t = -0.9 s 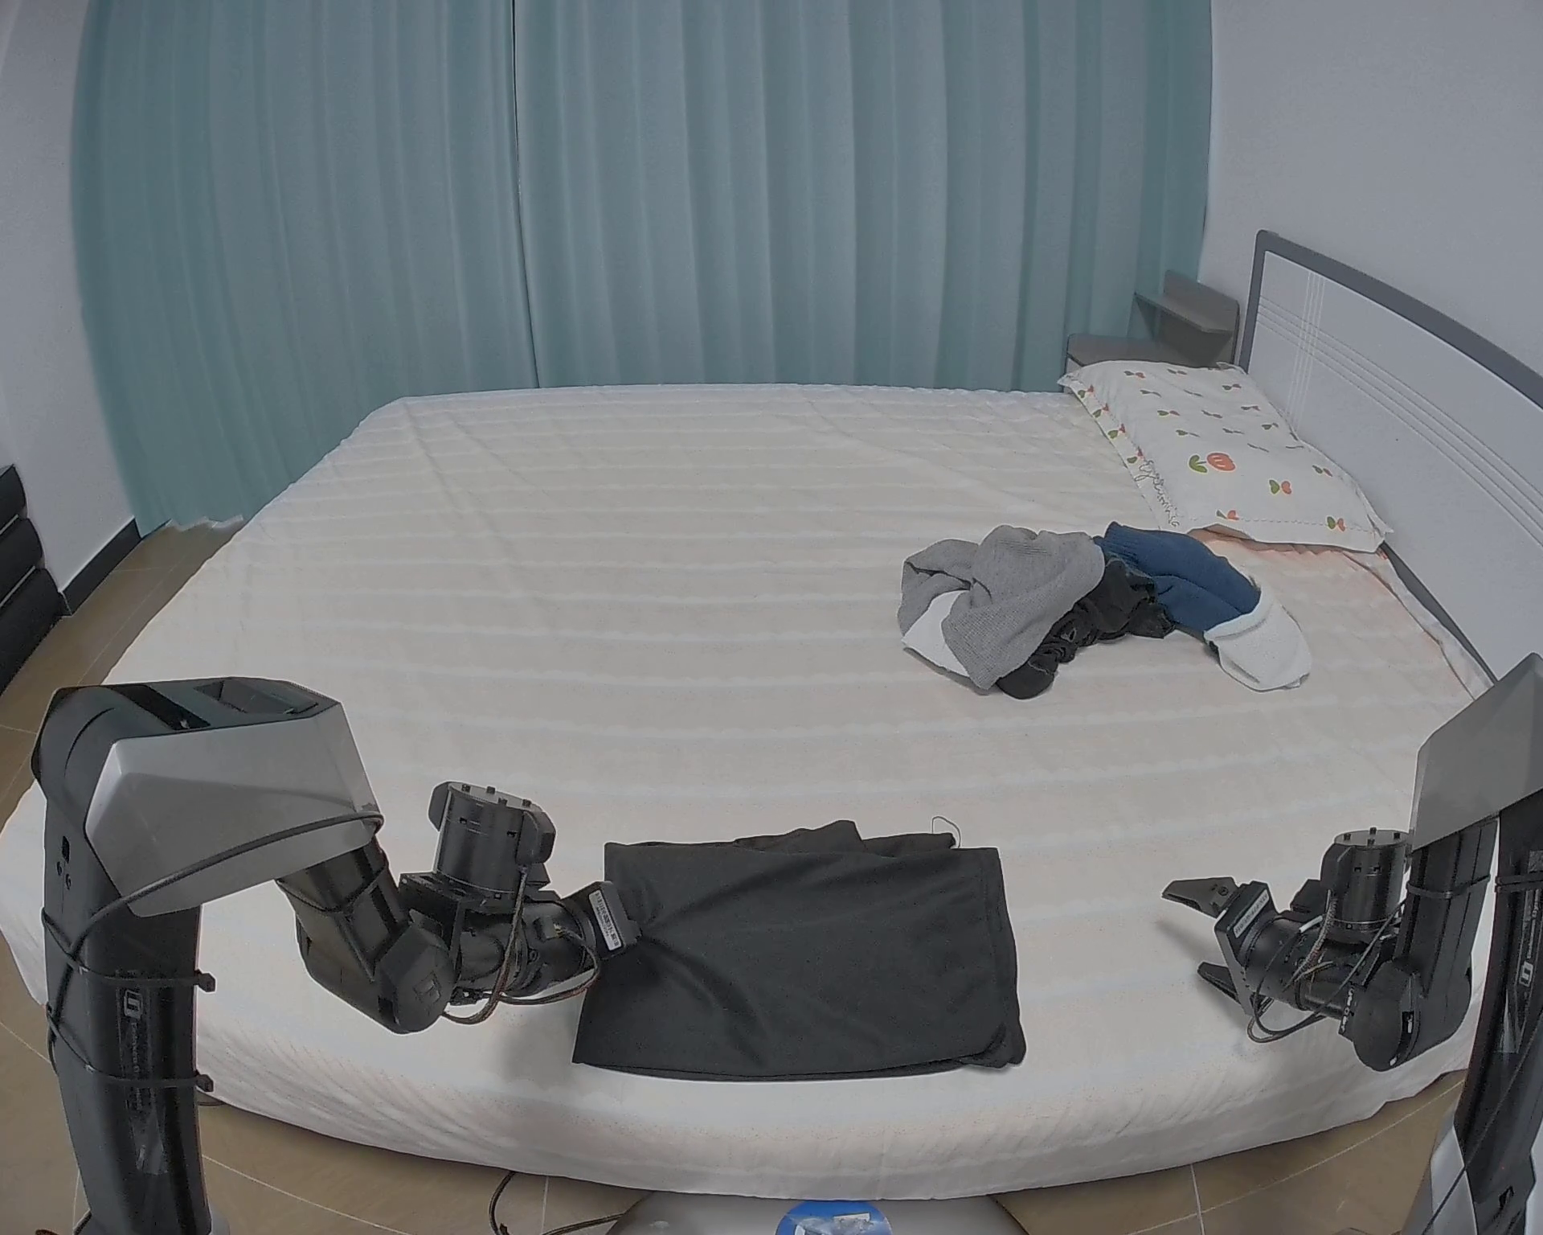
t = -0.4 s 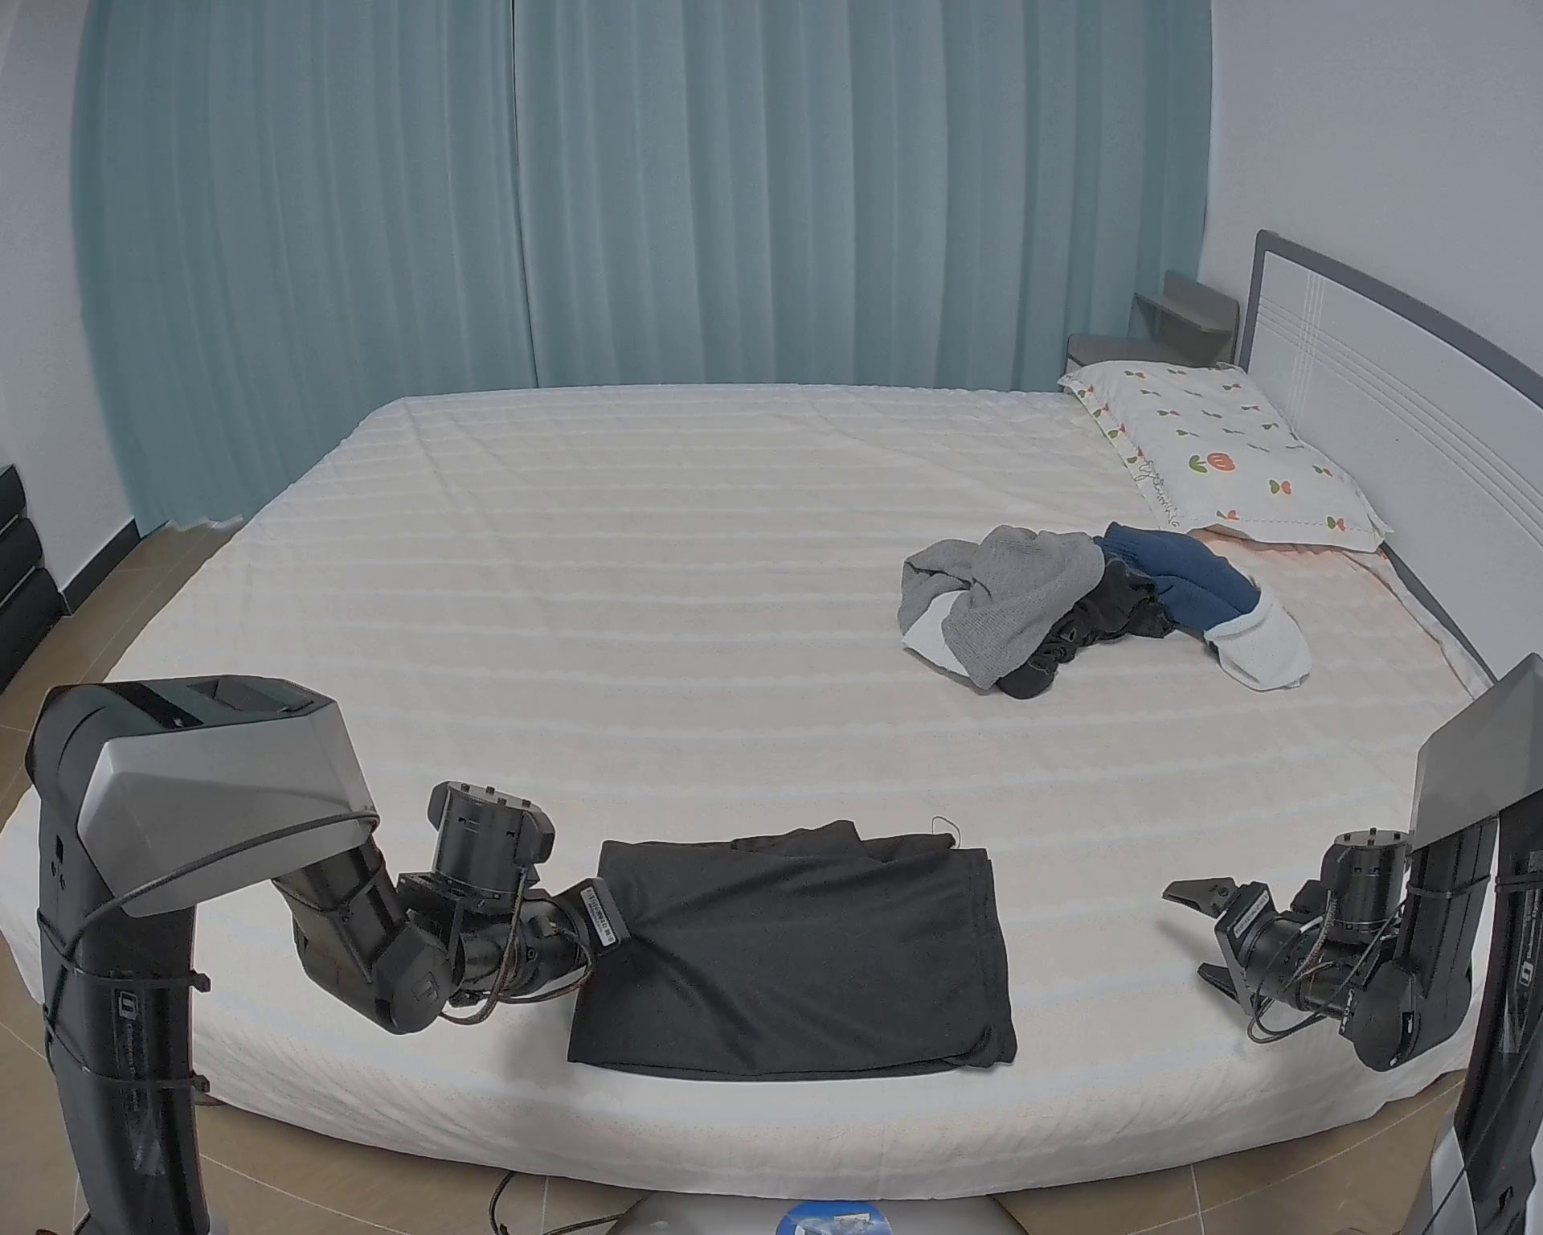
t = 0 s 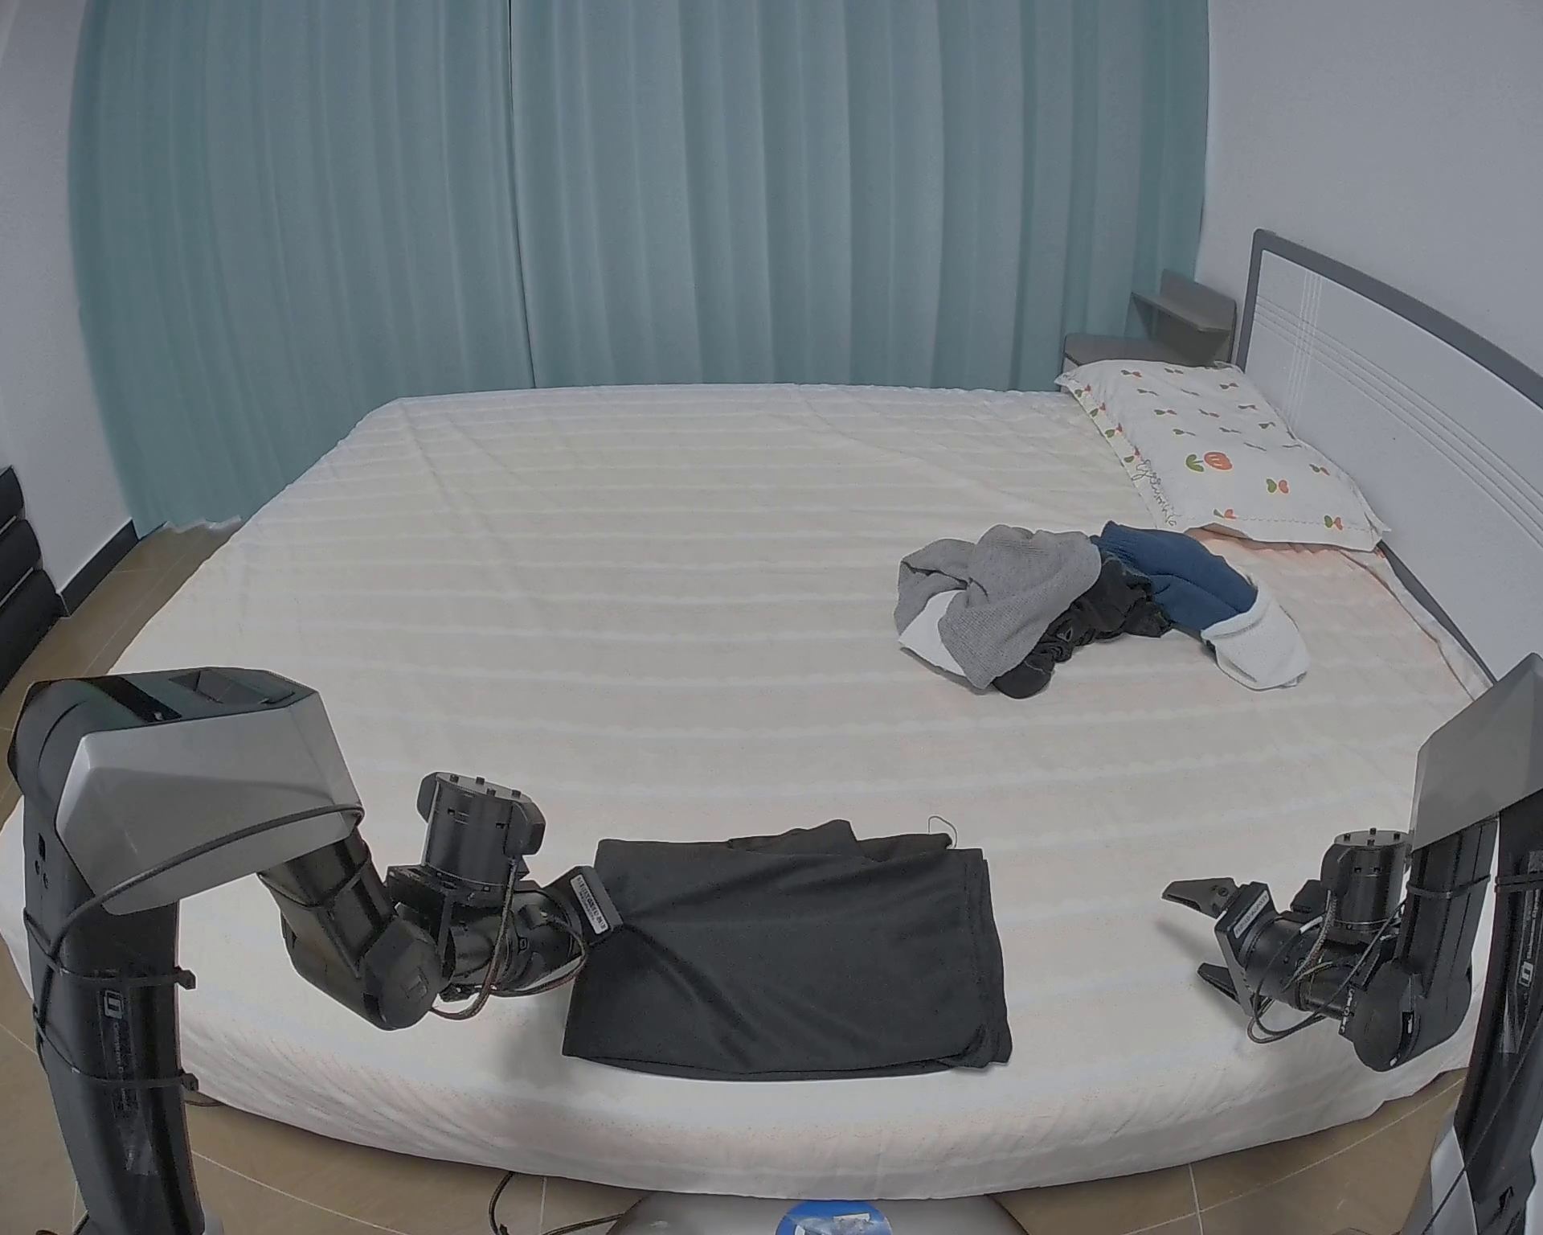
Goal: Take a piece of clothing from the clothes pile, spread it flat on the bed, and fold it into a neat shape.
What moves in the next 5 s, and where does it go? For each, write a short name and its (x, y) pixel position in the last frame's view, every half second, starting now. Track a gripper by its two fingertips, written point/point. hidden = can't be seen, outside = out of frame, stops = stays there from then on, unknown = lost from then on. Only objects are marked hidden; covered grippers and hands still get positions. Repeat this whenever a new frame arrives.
black folded garment: (793, 953) (801, 955) (796, 966) (795, 973) (800, 975) (805, 978) (813, 984) (805, 996) stops
robot's left gripper: (607, 922)/(613, 918) (601, 921)/(607, 917) (599, 925)/(605, 921) (599, 930)/(605, 927) (599, 930)/(605, 926) (596, 945)/(602, 941) (601, 965)/(608, 961) (607, 971)/(614, 967) (560, 986)/(656, 938) (598, 918)/(685, 858) (621, 893)/(625, 889)

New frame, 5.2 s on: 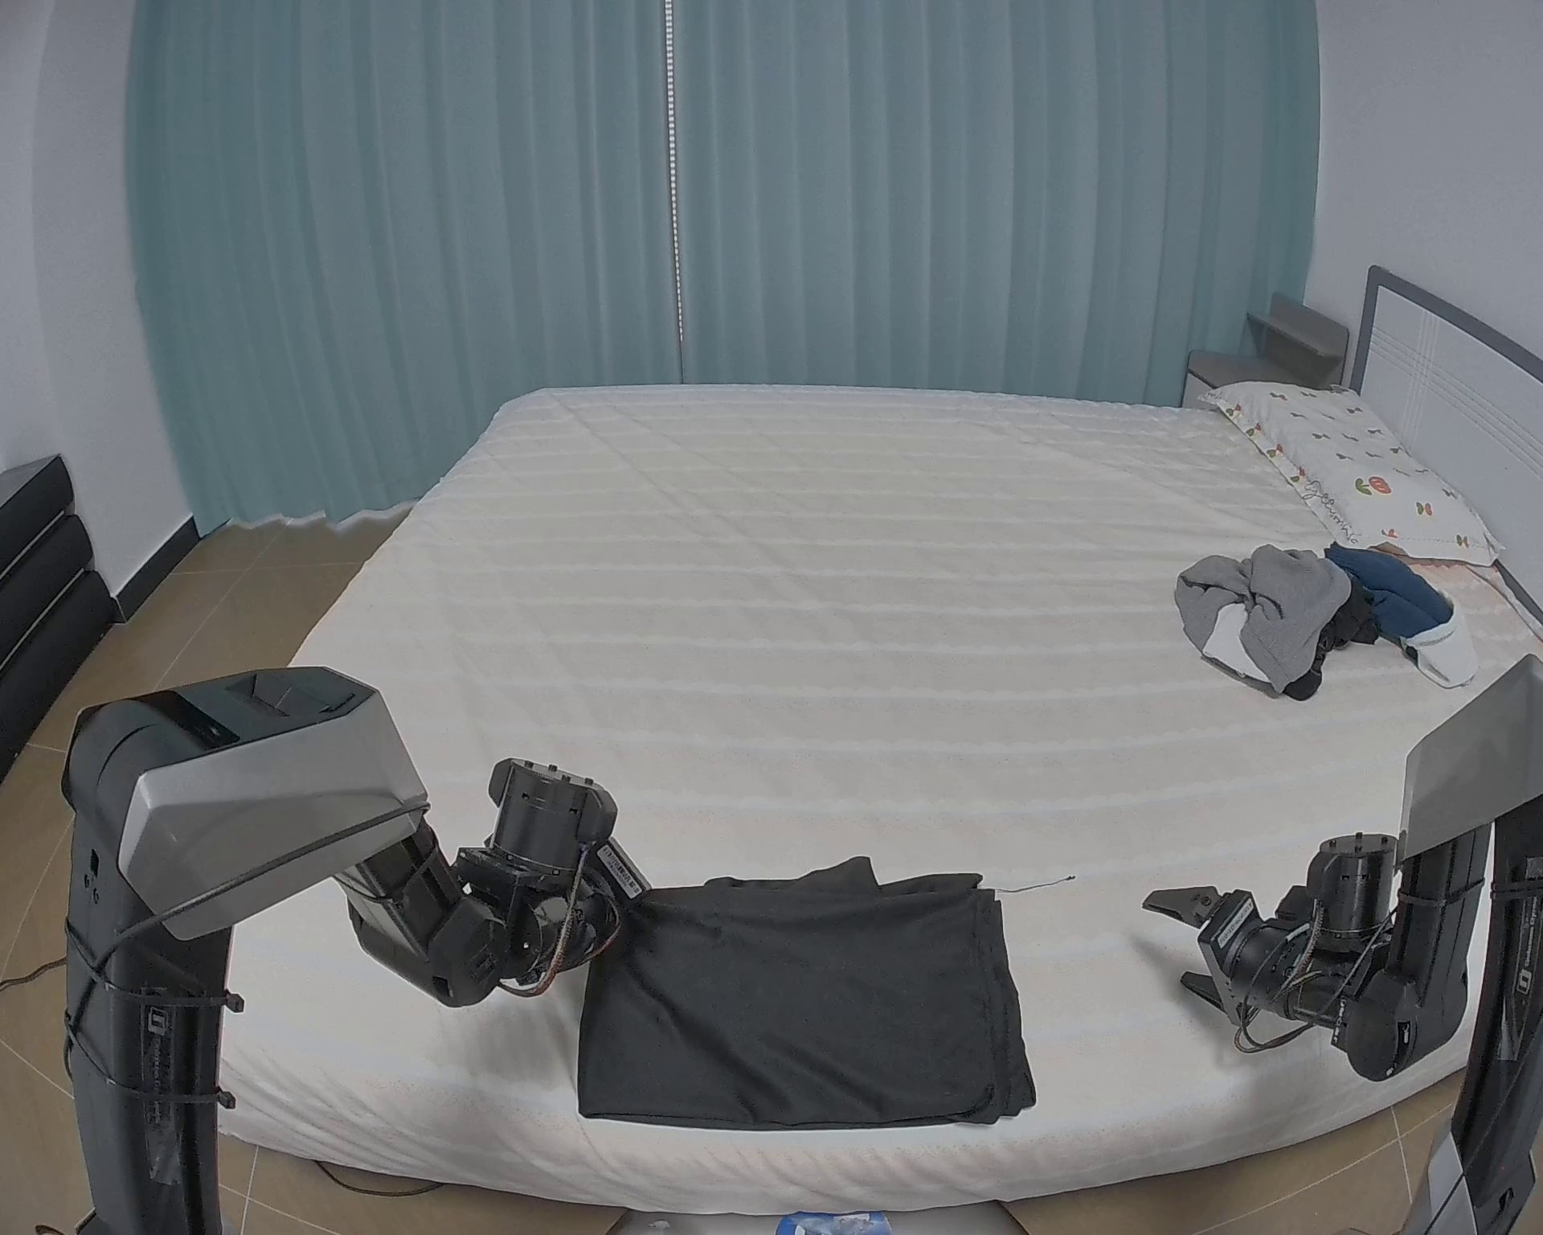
robot's left gripper: (607, 892)/(611, 888) (583, 900)/(613, 875) (519, 867)/(600, 793) (399, 793)/(497, 726) (236, 778)/(347, 726) outside/(78, 824) outside outside/(63, 1005) (61, 1018)/(164, 1072) (77, 1028)/(186, 1091) (77, 1028)/(187, 1091)
robot's right gripper: (1154, 891)/(1188, 966) (1154, 890)/(1189, 965) (1200, 838)/(1253, 898) (1329, 784)/(1394, 823) (1403, 929)/(1472, 921) (1456, 1017)/(1530, 967) (1480, 1045)/outside (1446, 1045)/(1531, 978) (1448, 1041)/(1534, 979) (1463, 1025)/(1536, 984) (1434, 1056)/(1519, 985)

